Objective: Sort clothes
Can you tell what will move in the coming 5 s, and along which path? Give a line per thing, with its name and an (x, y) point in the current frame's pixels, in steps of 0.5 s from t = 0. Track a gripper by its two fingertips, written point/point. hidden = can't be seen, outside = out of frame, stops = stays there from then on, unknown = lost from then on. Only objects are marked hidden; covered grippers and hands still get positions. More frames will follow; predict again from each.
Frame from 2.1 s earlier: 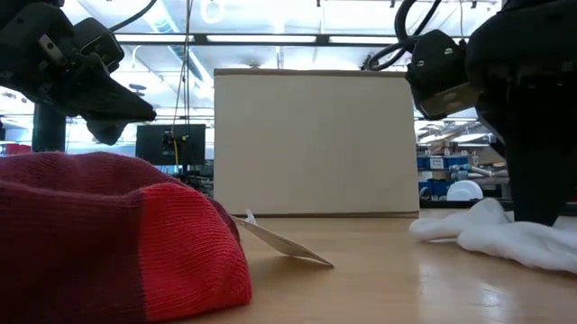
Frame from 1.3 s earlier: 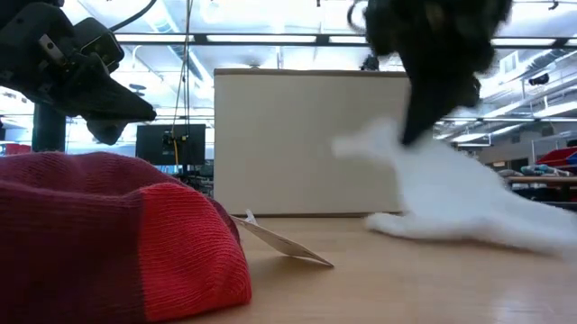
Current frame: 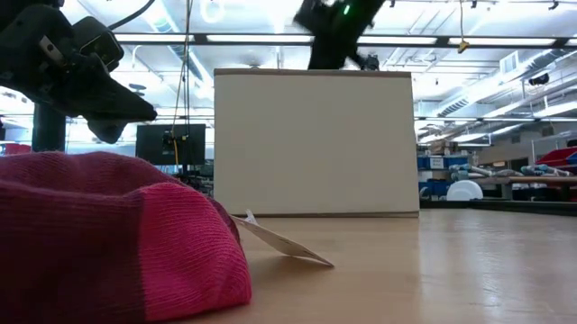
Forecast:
robot's left gripper: (154, 115)/(151, 110) (155, 114)/(151, 109) (155, 113)/(151, 108) (152, 111)/(148, 106) (142, 91)/(134, 83) (144, 93)/(133, 83) (200, 62)/(190, 45) (235, 82)/(218, 38) (181, 114)/(152, 65) (139, 177)/(68, 103) (170, 174)/(144, 139)
robot's right gripper: (306, 83)/(308, 84) (294, 138)/(307, 143) (303, 66)/(315, 78) (332, 32)/(342, 49) (404, 9)/(411, 24) (478, 68)/(486, 78) (511, 86)/(520, 97) (520, 81)/(528, 93) (520, 80)/(528, 93) (519, 78)/(527, 91) (519, 75)/(526, 89)

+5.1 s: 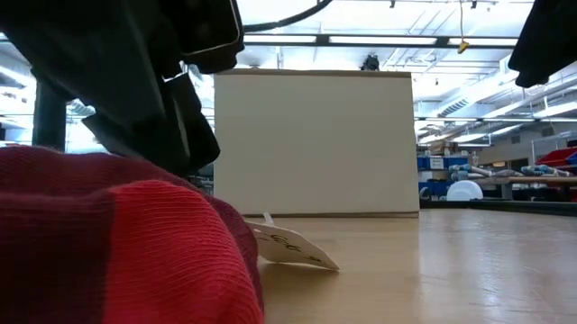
maroon and red sock: (117, 243) (117, 243) (117, 243) (117, 243) (113, 241) (192, 147) (283, 46) (303, 23) hidden hidden hidden
robot's left gripper: (174, 166)/(148, 130) (157, 218)/(139, 206) (158, 108)/(138, 84) (193, 113)/(179, 75) (144, 270)/(113, 267) (219, 120)/(219, 119) outside outside (294, 5)/(297, 3) (289, 16)/(294, 12) (256, 24)/(259, 19)
robot's right gripper: (519, 74)/(526, 89) (551, 28)/(549, 58) outside outside/(568, 33) outside/(574, 38) outside/(575, 39) (575, 2)/(567, 43) (566, 14)/(560, 50) (557, 20)/(551, 53) outside/(567, 55) outside

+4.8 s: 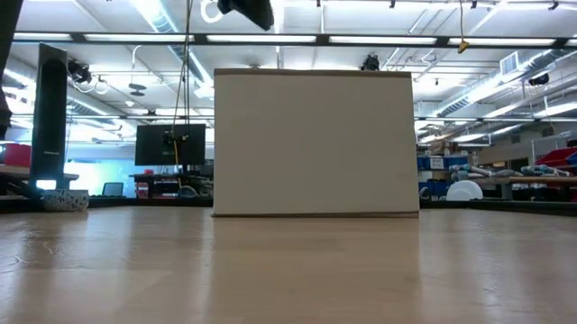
robot's left gripper: (268, 29)/(272, 24) outside outside (155, 4)/outside (145, 38)/(138, 27) (129, 56)/(120, 45) (131, 98)/(124, 91) (140, 87)/(132, 80) (147, 85)/(138, 78) stops
robot's right gripper: outside outside (572, 30)/(539, 63) outside/(422, 1) (423, 18)/(414, 37) (441, 78)/(433, 93) (454, 103)/(445, 117) (454, 98)/(444, 112) stops

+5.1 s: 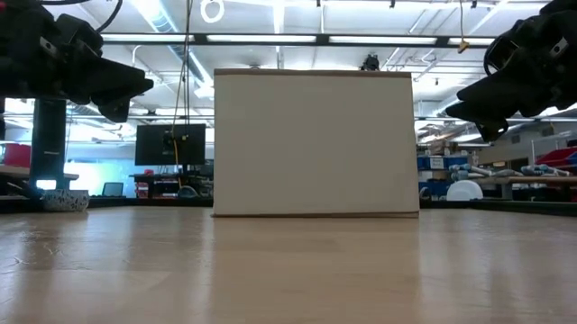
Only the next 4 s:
robot's right gripper: (457, 97)/(446, 112) (452, 104)/(443, 115) (461, 89)/(450, 101) (471, 141)/(464, 149) (468, 142)/(461, 150) (465, 137)/(458, 145) stops

